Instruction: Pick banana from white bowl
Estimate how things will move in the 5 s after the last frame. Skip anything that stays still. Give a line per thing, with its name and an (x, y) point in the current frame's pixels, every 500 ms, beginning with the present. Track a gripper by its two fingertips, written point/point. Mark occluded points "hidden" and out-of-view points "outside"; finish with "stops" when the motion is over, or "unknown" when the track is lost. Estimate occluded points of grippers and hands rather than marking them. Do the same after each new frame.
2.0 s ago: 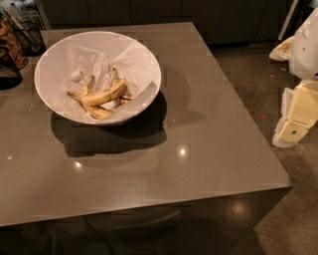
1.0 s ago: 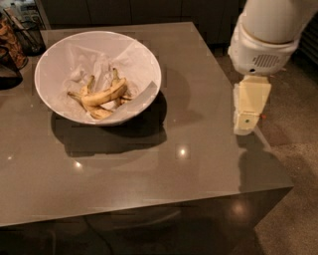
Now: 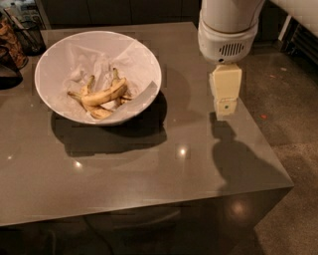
robot gripper: (224, 118)/(209, 43) (215, 108)/(194, 35) (202, 96)/(175, 26) (195, 92)/(167, 24) (180, 81)/(146, 20) (170, 74)/(133, 17) (170, 73)/(135, 14) (162, 76)/(130, 21) (154, 76)/(122, 27) (151, 77)/(119, 28) (152, 83)/(120, 31)

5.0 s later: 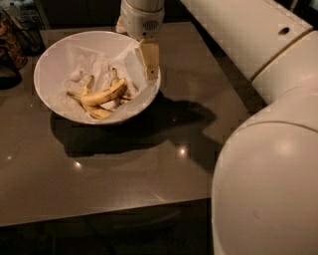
robot gripper: (152, 83)/(120, 31) (148, 87)/(116, 36) (142, 87)/(111, 36) (134, 84)/(107, 39) (128, 83)/(103, 40) (128, 84)/(100, 36) (126, 86)/(97, 38) (119, 89)/(96, 52) (115, 93)/(95, 60) (112, 97)/(93, 68) (112, 101)/(95, 74)

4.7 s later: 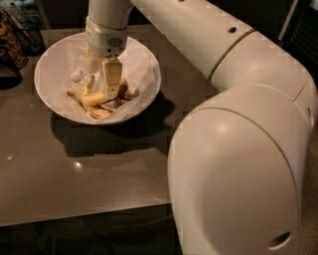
yellow banana: (103, 95) (103, 95) (103, 95) (103, 95) (103, 95) (103, 93) (103, 88) (100, 81) (95, 77) (92, 78) (90, 88)
robot gripper: (111, 98)/(93, 71) (113, 102)/(95, 76) (115, 106)/(98, 81) (117, 107)/(100, 83) (114, 106)/(102, 88) (112, 104)/(104, 90) (112, 100)/(105, 87) (111, 93)/(104, 80) (107, 90)/(99, 77) (104, 92)/(96, 77) (102, 103)/(95, 86)

